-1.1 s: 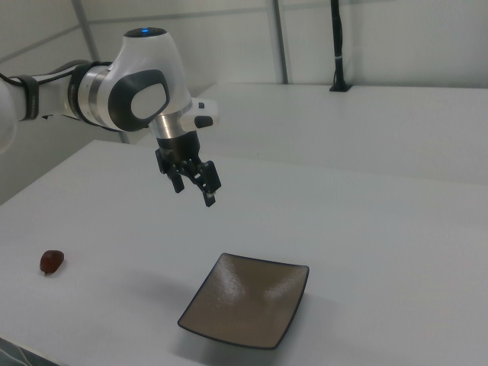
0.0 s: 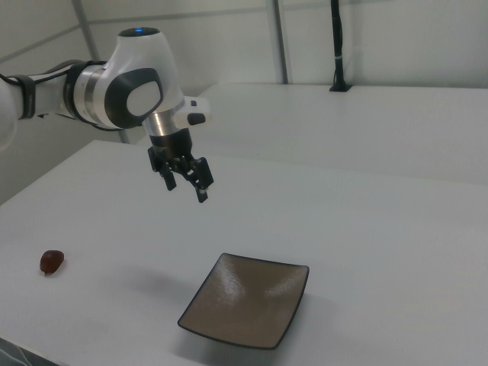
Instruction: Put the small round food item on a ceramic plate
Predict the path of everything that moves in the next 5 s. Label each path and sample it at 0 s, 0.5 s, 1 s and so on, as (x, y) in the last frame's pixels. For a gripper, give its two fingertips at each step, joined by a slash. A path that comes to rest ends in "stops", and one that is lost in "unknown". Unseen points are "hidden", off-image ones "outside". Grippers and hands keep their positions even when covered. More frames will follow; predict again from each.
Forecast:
small reddish-brown food item: (52, 262) (52, 262) (52, 262) (52, 262) (52, 260) (54, 258) (57, 255) (102, 242) (177, 244) (237, 255) (251, 287)
gripper: (204, 201)/(176, 190) (159, 201)/(131, 193) (101, 211)/(73, 205) (72, 239)/(44, 234) (66, 256)/(37, 253) (62, 261)/(50, 260) (62, 255)/(58, 255) (108, 242)/(104, 243) (190, 237)/(186, 238) (255, 254)/(248, 255) (279, 271)/(245, 276)

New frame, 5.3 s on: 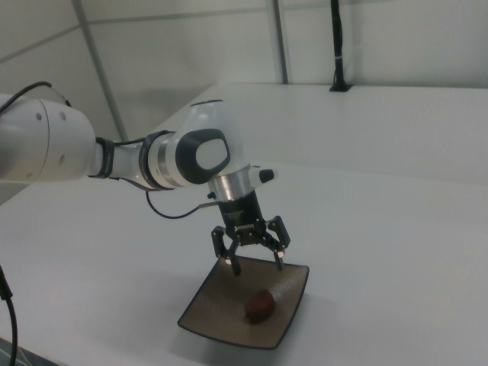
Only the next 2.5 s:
gripper: (281, 269)/(242, 274) (260, 244)/(223, 238) (203, 213)/(172, 203) (176, 205)/(147, 197) (190, 207)/(161, 200) (211, 211)/(180, 204)

